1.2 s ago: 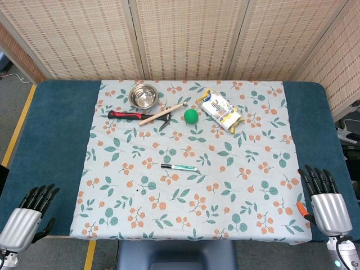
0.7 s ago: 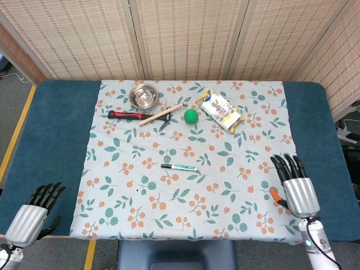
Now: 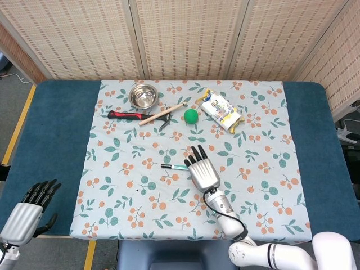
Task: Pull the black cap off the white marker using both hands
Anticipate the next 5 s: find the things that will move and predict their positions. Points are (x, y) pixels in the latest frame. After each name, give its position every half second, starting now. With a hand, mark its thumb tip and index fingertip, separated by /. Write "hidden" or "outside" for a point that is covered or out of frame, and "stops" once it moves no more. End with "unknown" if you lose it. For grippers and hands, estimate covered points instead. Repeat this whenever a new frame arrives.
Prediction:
white marker: (181, 168) (181, 168) (181, 169) (179, 171) (174, 171) (168, 171) (163, 172) (159, 173) stops
black marker cap: (166, 166) (166, 166) (166, 168) (165, 169) (159, 170) (152, 172) (146, 173) (143, 173) stops
left robot hand: (56, 214)/(61, 184) (53, 213)/(57, 183) (53, 213)/(57, 183) (52, 211)/(55, 181) (75, 198)/(81, 173) (103, 185)/(109, 168) (125, 178)/(127, 168) (134, 175)/(136, 164) (137, 177)/(139, 168) (139, 177)/(140, 170) (140, 177)/(142, 170)
right robot hand: (188, 172)/(185, 160) (182, 170)/(178, 159) (183, 171)/(180, 161) (181, 172)/(179, 162) (176, 173)/(173, 162) (170, 174)/(167, 163) (164, 175)/(161, 164) (161, 175)/(158, 164) stops

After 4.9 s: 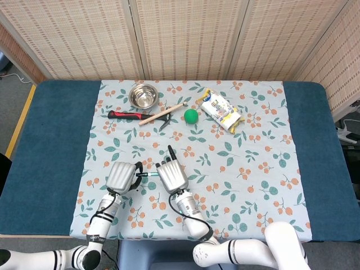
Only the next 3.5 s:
white marker: (158, 174) (157, 174) (157, 174) (157, 173) (173, 170) (179, 171) (179, 168) (179, 168)
black marker cap: (142, 174) (141, 175) (141, 175) (141, 172) (134, 170) (138, 176) (141, 174) (141, 174)
left robot hand: (140, 177)/(141, 171) (141, 178)/(144, 168) (142, 177)/(143, 172) (141, 174)/(142, 169) (134, 173)/(135, 167) (136, 180)/(139, 167) (111, 191)/(114, 164) (75, 204)/(74, 173)
right robot hand: (160, 177)/(157, 165) (159, 177)/(156, 166) (159, 177)/(156, 166) (160, 175)/(157, 165) (174, 173)/(171, 162) (180, 175)/(176, 162) (218, 180)/(216, 159) (274, 191)/(277, 161)

